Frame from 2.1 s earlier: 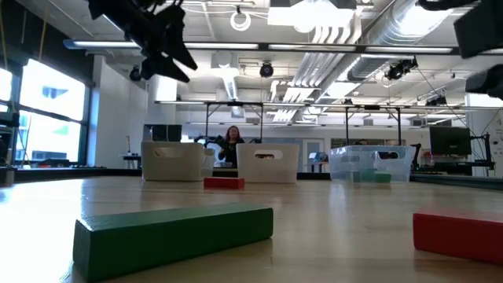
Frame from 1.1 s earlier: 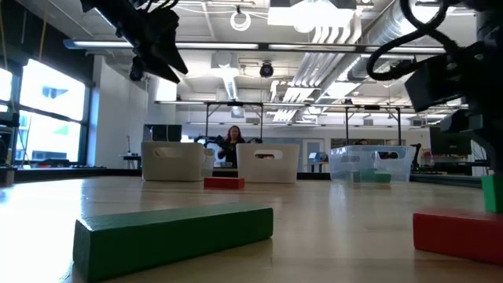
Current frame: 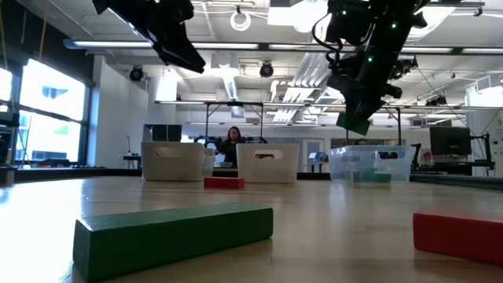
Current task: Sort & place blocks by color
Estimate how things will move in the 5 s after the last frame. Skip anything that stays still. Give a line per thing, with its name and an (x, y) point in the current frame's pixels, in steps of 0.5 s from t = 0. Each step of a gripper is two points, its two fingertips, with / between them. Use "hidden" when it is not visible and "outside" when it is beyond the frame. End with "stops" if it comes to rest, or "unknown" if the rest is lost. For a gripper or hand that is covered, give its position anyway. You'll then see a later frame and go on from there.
green wooden block: (354, 124) (358, 131) (361, 137) (357, 139) (357, 139) (357, 150) (362, 170) (366, 175) stops
red wooden block: (224, 183) (224, 183) (224, 183) (225, 183) (226, 183) (226, 182) (228, 183) (236, 166) (253, 122) (254, 108) (252, 117)
robot's left gripper: (201, 70)/(203, 65) (224, 96)/(224, 92) (230, 127)/(225, 127) (225, 164)/(217, 166) (226, 171)/(220, 176) (225, 175)/(220, 180) (224, 176)/(220, 180) (223, 180)/(221, 182) (246, 125)/(248, 124) (248, 107)/(252, 104) (243, 124)/(248, 121)
robot's right gripper: (348, 129)/(350, 129) (352, 130)/(355, 130) (355, 141)/(358, 142) (354, 143)/(358, 144) (353, 143)/(357, 144) (352, 143)/(356, 144) (348, 142)/(359, 145) (341, 138)/(352, 142) (328, 102)/(337, 109) (325, 88)/(335, 97) (323, 82)/(333, 91)

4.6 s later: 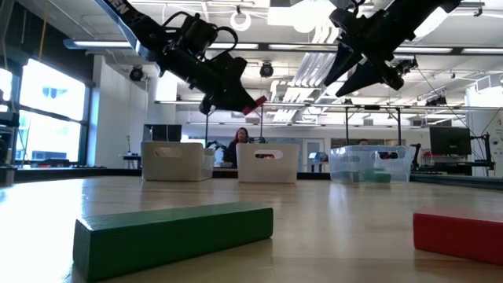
red wooden block: (255, 105) (252, 120) hidden hidden hidden hidden hidden hidden hidden hidden hidden
robot's left gripper: (248, 107)/(252, 104) (242, 127)/(247, 124) (243, 127)/(251, 122) (238, 121)/(246, 114) (213, 95)/(220, 84) (187, 77)/(191, 65) (140, 60)/(142, 44) (123, 65)/(125, 53) (119, 68)/(122, 57) stops
robot's right gripper: (325, 86)/(335, 96) (322, 81)/(332, 91) (322, 81)/(332, 91) (322, 81)/(332, 91) (320, 72)/(329, 82) outside/(301, 2) outside outside/(290, 9) (380, 54)/(391, 81) (444, 89)/(448, 117) (481, 178)/(485, 201)

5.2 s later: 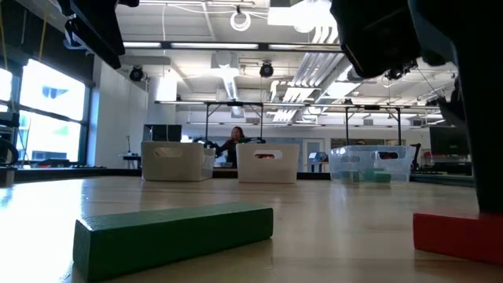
red wooden block: (464, 237) (468, 233) (472, 228) (476, 219) (416, 167) (333, 105) (282, 99) (268, 110) (262, 123) (266, 143) hidden
robot's left gripper: (122, 68)/(126, 57) (122, 68)/(127, 57) (126, 67)/(131, 58) (127, 75)/(132, 68) (124, 83)/(129, 76) (113, 77)/(114, 66) (115, 76)/(115, 66) (129, 72)/(131, 66) (141, 64)/(145, 63) (146, 69)/(152, 70) (146, 69)/(151, 71)
robot's right gripper: (495, 214)/(498, 230) outside outside outside (455, 206)/(462, 201) (327, 111)/(336, 112) (271, 98)/(277, 97) (266, 112)/(271, 111) (256, 122)/(261, 123) (260, 142)/(265, 144) (259, 142)/(270, 144)

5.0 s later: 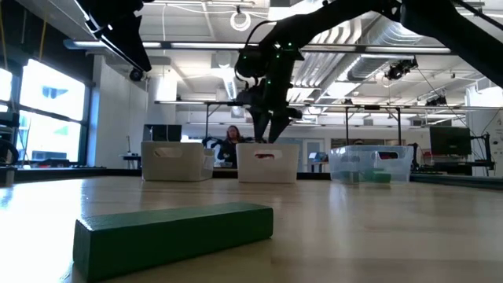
robot's left gripper: (146, 69)/(151, 71) (142, 73)/(148, 73) (130, 81)/(135, 76) (105, 71)/(109, 60) (71, 58)/(73, 38) (60, 55)/(65, 33) (67, 56)/(73, 35) stops
robot's right gripper: (259, 142)/(270, 144) (252, 114)/(263, 118) (236, 91)/(250, 99) (236, 47)/(252, 67) outside/(254, 0) outside outside outside (236, 81)/(191, 102) (208, 194)/(171, 186) (212, 262)/(185, 241)

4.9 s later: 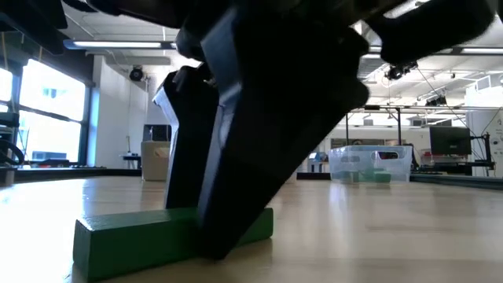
green wooden block: (173, 238) (166, 226) (254, 179) (327, 132) (299, 100) (340, 103) (373, 110) (370, 131) (368, 152) (367, 153) (372, 170)
robot's left gripper: (69, 56)/(73, 35) (74, 55)/(76, 35) (85, 53)/(83, 36) (108, 65)/(112, 57) (135, 67)/(141, 68) (139, 76)/(145, 80) (144, 80)/(153, 85) (156, 86)/(167, 87) (197, 70)/(206, 62) (211, 55)/(219, 44) (200, 34)/(207, 19)
robot's right gripper: (217, 262)/(183, 239) (194, 245)/(193, 238) (287, 209)/(286, 203) (328, 139)/(326, 134) (303, 105)/(303, 101) (326, 106)/(326, 102) (372, 111)/(376, 109) (362, 137)/(366, 136) (361, 148)/(366, 148) (360, 148)/(367, 149) (350, 143)/(365, 145)

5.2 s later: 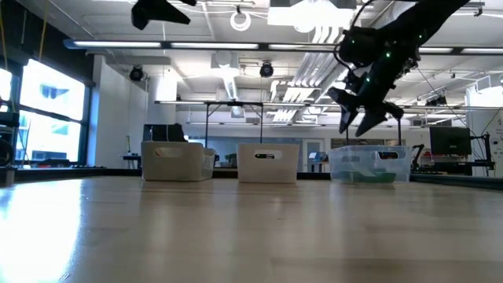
robot's left gripper: (191, 22)/(197, 7) (172, 39)/(176, 25) (144, 50)/(143, 40) (131, 51)/(131, 51) (119, 44)/(119, 44) (115, 63)/(115, 63) stops
robot's right gripper: (341, 134)/(356, 137) (307, 90)/(319, 96) (288, 48)/(299, 58) (284, 33)/(296, 44) (283, 28)/(295, 42) (281, 24)/(292, 38) (299, 13)/(309, 26) (350, 37)/(357, 49) (371, 59)/(374, 74) (380, 74)/(375, 91) (378, 94)/(378, 108)

